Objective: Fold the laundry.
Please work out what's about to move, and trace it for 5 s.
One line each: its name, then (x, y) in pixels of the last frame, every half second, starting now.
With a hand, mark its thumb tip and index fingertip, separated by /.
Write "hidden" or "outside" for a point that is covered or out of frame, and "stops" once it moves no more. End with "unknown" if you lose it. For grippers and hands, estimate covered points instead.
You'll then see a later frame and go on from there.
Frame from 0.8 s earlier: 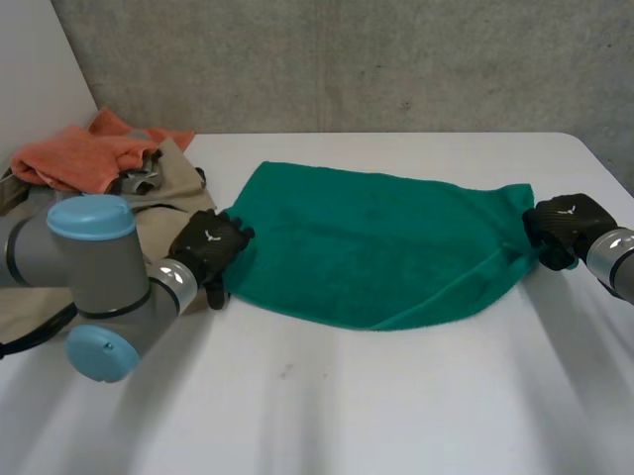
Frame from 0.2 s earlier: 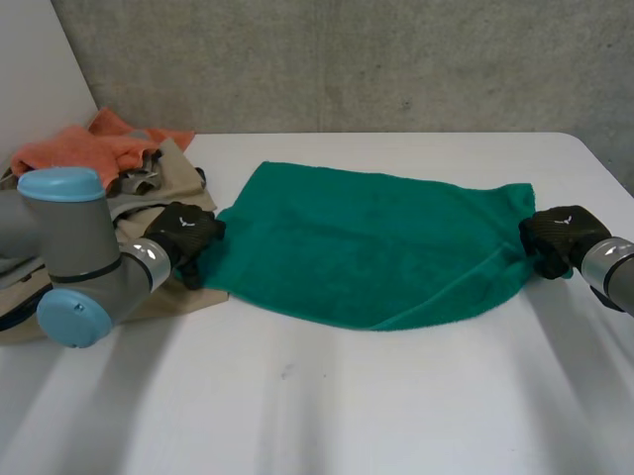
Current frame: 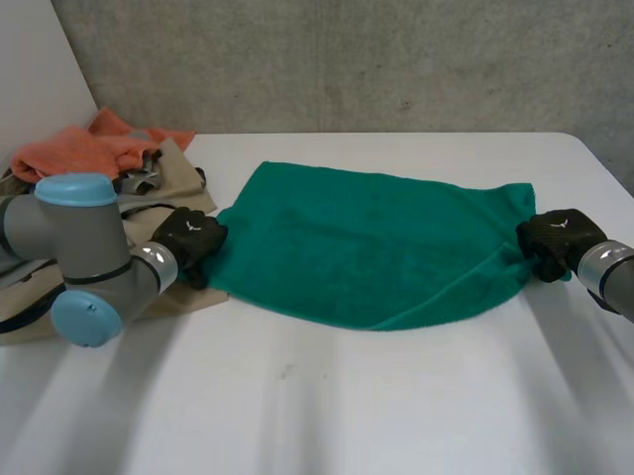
green towel: (374, 245) (379, 247) (390, 246) (388, 254) (382, 264) (376, 275) (376, 278) (379, 280) (381, 281) (384, 247) (391, 229)
left black-gloved robot hand: (199, 284)/(218, 246) (194, 236)/(209, 215) (193, 198)/(206, 179) (188, 206)/(201, 189) (181, 227)/(195, 211) (174, 247)/(189, 232) (167, 282)/(189, 261) (160, 319)/(191, 291) (154, 357)/(192, 322) (215, 205)/(228, 189) (210, 193)/(222, 181)
right black-gloved robot hand: (541, 273)/(528, 255) (544, 316)/(523, 295) (535, 280)/(503, 245) (552, 262)/(521, 227) (575, 249)/(549, 217) (599, 235)/(576, 206) (607, 252)/(585, 226) (611, 277)/(589, 253) (615, 302)/(592, 280) (573, 216)/(565, 195) (563, 203)/(557, 185)

